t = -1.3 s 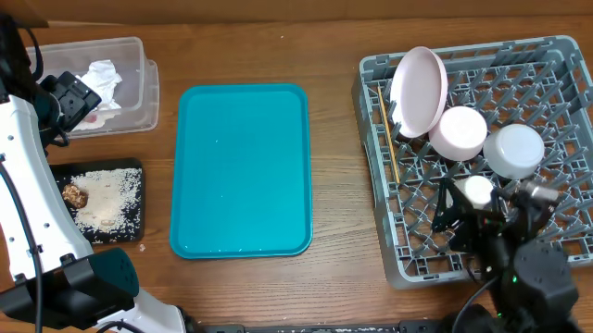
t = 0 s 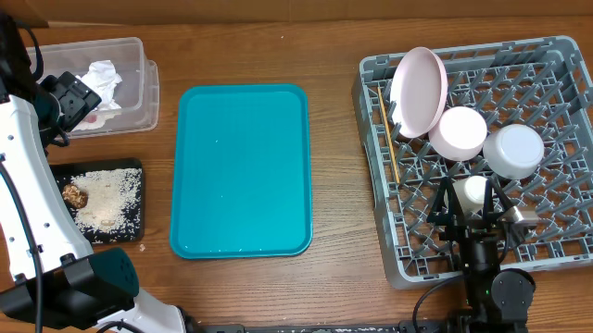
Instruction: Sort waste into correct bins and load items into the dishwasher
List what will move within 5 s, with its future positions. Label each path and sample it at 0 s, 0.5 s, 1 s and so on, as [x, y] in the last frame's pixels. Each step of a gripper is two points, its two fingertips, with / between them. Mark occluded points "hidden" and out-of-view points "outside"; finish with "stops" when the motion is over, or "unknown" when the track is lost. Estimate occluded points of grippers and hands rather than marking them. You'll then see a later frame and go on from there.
robot's left gripper: [48, 151]/[89, 109] [48, 151]/[89, 109] [48, 151]/[89, 109] [48, 151]/[89, 109] [48, 151]/[89, 109] [75, 161]/[117, 121] [144, 168]/[191, 149] [169, 193]/[213, 186] [170, 203]/[214, 199] [158, 196]/[207, 195] [156, 196]/[206, 195]
robot's right gripper: [446, 178]/[487, 181] [431, 187]/[478, 187] stops

